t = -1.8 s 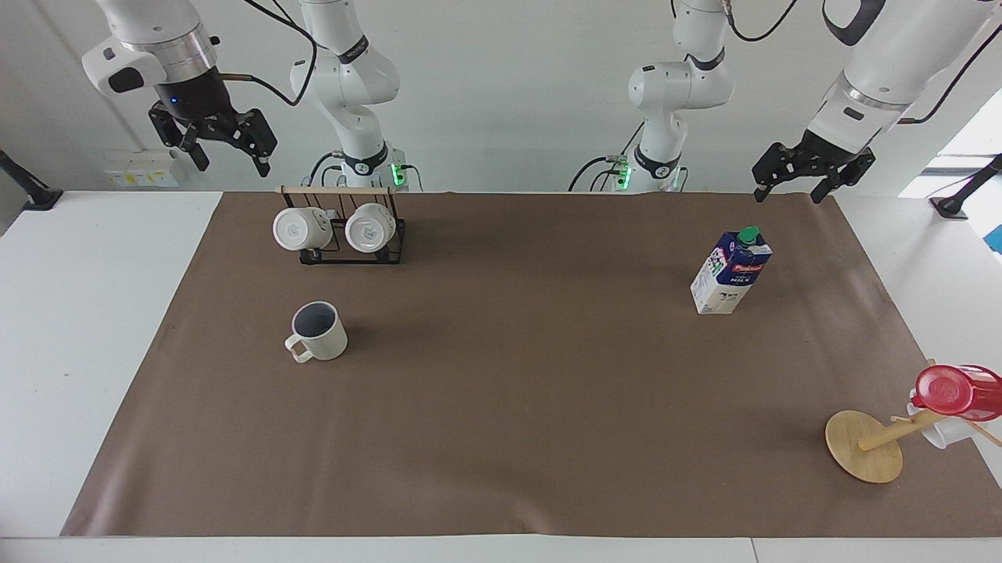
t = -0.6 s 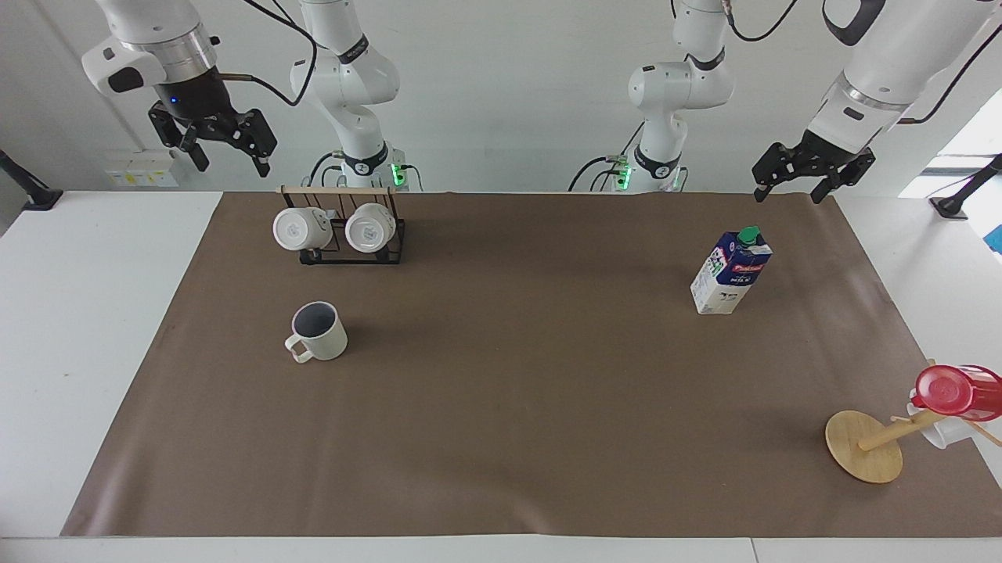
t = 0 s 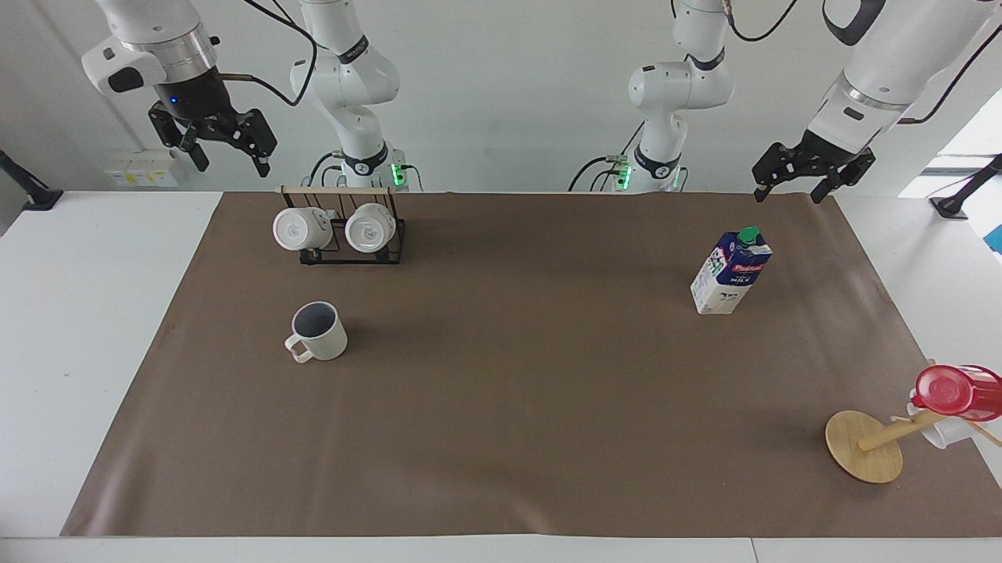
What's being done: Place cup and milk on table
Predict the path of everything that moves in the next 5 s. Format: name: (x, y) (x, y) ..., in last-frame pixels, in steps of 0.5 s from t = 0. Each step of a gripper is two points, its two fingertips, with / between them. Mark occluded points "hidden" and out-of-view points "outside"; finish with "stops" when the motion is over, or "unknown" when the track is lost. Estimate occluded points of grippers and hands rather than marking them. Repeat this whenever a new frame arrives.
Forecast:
robot's right gripper: (205, 167)/(263, 173) (205, 167)/(263, 173) (205, 167)/(263, 173) (206, 169)/(263, 175) (212, 182)/(269, 187) (258, 240)/(313, 244) (295, 299)/(345, 301) (311, 323)/(357, 325) (318, 330)/(361, 332) (318, 331)/(361, 333) (332, 335)/(347, 336)

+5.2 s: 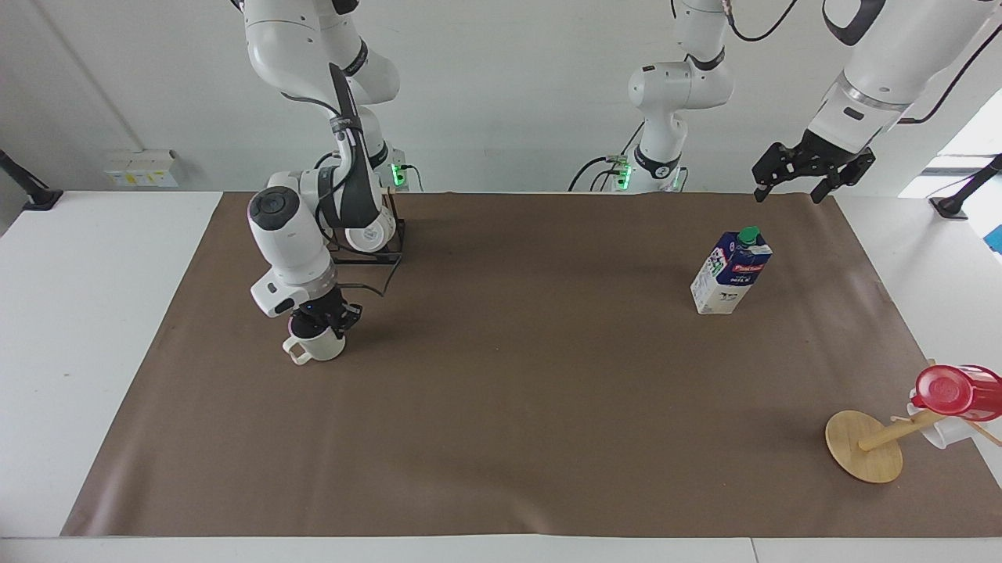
white mug with dark interior: (316, 333) (310, 335) (319, 338) (384, 319) (442, 304) (490, 303) stops
robot's left gripper: (762, 198)/(814, 198) (762, 198)/(815, 198) (762, 198)/(815, 198) (763, 198)/(815, 198) (750, 204)/(800, 203) (736, 224)/(783, 225) (737, 233)/(784, 234) (732, 232)/(778, 233) (731, 235)/(778, 236) (728, 241)/(774, 242) (725, 248)/(770, 249)
robot's right gripper: (336, 336)/(339, 336) (331, 340)/(333, 341) (340, 344)/(342, 344) (402, 326)/(404, 326) (463, 309)/(465, 310) (509, 310)/(511, 311) (514, 310)/(516, 310) (512, 308)/(513, 309) (512, 307)/(515, 308) (500, 303)/(526, 311) (482, 297)/(525, 309)

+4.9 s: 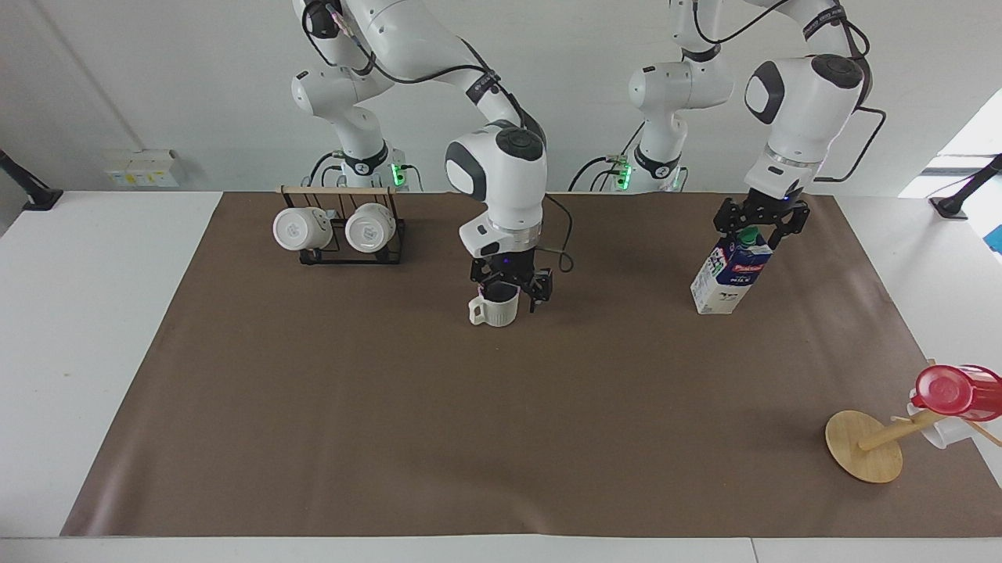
blue and white milk carton: (730, 272) (730, 272) (730, 272) (730, 272) (729, 270) (725, 267) (668, 263) (605, 268) (591, 282) (579, 285) (577, 285)
robot's left gripper: (726, 246)/(771, 247) (724, 250)/(769, 251) (724, 250)/(769, 251) (729, 254)/(759, 254) (733, 253)/(757, 253) (726, 247)/(751, 247) (668, 239)/(693, 237) (601, 248)/(625, 247) (586, 264)/(610, 262) (573, 268)/(597, 265) (570, 270)/(595, 267)
robot's right gripper: (487, 298)/(529, 311) (439, 276)/(484, 291) (384, 265)/(433, 278) (285, 230)/(338, 240) (240, 196)/(294, 203) (217, 187)/(272, 193) (220, 186)/(275, 191) (222, 188)/(278, 193) stops

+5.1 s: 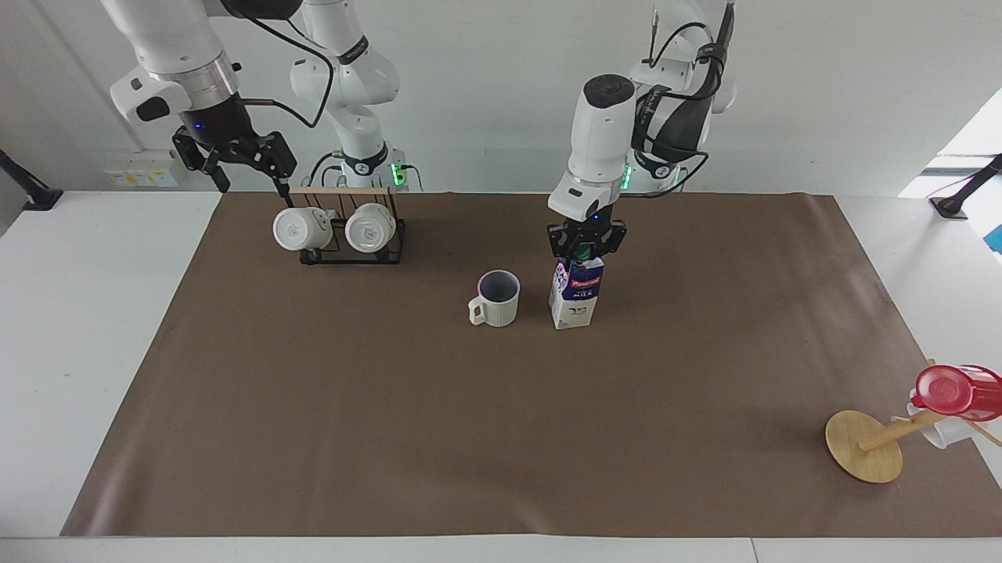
robot's left gripper: (568, 270)/(594, 267) (559, 265)/(604, 262) (577, 247)/(624, 241) (656, 218)/(711, 217) (725, 206)/(781, 204) (753, 198)/(810, 197) (752, 193)/(809, 194) (744, 188)/(799, 192) stops

